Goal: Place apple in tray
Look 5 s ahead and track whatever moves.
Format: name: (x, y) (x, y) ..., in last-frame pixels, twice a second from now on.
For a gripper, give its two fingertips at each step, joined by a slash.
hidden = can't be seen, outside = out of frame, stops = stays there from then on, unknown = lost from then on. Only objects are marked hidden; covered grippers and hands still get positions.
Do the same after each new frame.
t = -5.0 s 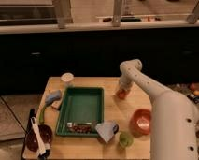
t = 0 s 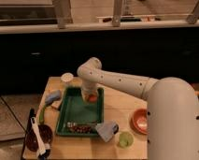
robot's right gripper: (90, 101)/(87, 103) (91, 102)/(86, 103) (91, 102)/(86, 103) (91, 102)/(86, 104) (92, 102)/(85, 104) stops

